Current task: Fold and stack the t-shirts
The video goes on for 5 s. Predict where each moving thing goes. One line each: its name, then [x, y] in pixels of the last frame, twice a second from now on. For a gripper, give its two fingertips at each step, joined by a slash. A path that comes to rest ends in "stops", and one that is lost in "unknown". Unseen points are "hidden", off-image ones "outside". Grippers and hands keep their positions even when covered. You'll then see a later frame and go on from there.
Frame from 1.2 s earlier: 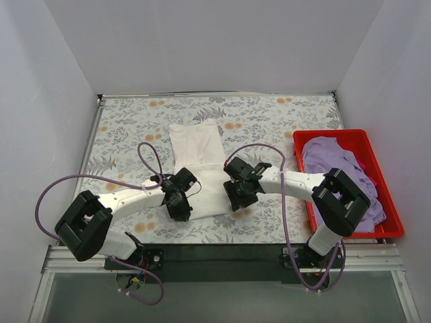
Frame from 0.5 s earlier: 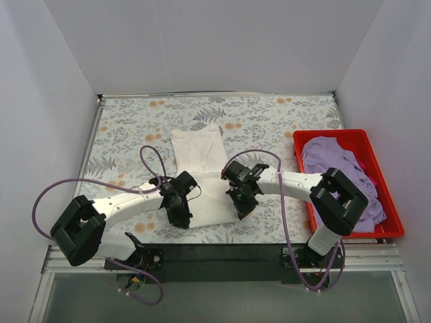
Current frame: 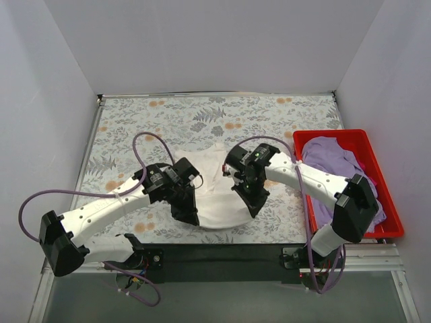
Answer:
white t-shirt: [213, 187] [209, 178] [207, 172] [206, 168] stops
robot's left gripper: [196, 224]/[199, 224] [184, 181]/[187, 179] [177, 158]/[179, 156] [179, 152]/[182, 151] [172, 151]/[189, 145] [183, 148]/[191, 146] [186, 145]/[194, 142] [184, 150]/[193, 144] [187, 186]/[191, 183] [182, 184]/[190, 178] [180, 193]/[186, 188]
robot's right gripper: [253, 216]/[254, 215] [233, 167]/[234, 166] [227, 145]/[228, 145] [228, 147]/[229, 146] [226, 148]/[234, 144] [213, 149]/[220, 145] [223, 140]/[229, 139] [215, 146]/[219, 146] [224, 175]/[226, 176] [225, 160]/[228, 161] [226, 162]/[229, 163]

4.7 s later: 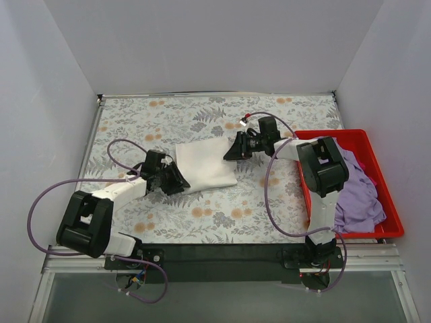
white t-shirt: [206, 166] [206, 166] [206, 166] [208, 166] [208, 166] [209, 164] [236, 146] [283, 122] [306, 118] [317, 116] [317, 116]
robot's left gripper: [183, 190]/[190, 185] [175, 192]/[185, 186] [180, 192]/[188, 188] [166, 184]/[178, 177] [157, 181]/[172, 174] [157, 185]/[172, 178] [158, 187]/[172, 181] [156, 195]/[169, 187] [156, 196]/[169, 188] [155, 195]/[168, 186] [131, 162]/[153, 148]
robot's right gripper: [223, 157]/[226, 158] [230, 160]/[233, 160] [223, 180]/[226, 180] [231, 170]/[240, 169] [230, 162]/[241, 160] [227, 167]/[230, 166] [257, 139]/[258, 139] [304, 122]/[305, 122] [336, 121]/[337, 121] [330, 117]/[346, 113] [333, 73]/[367, 71]

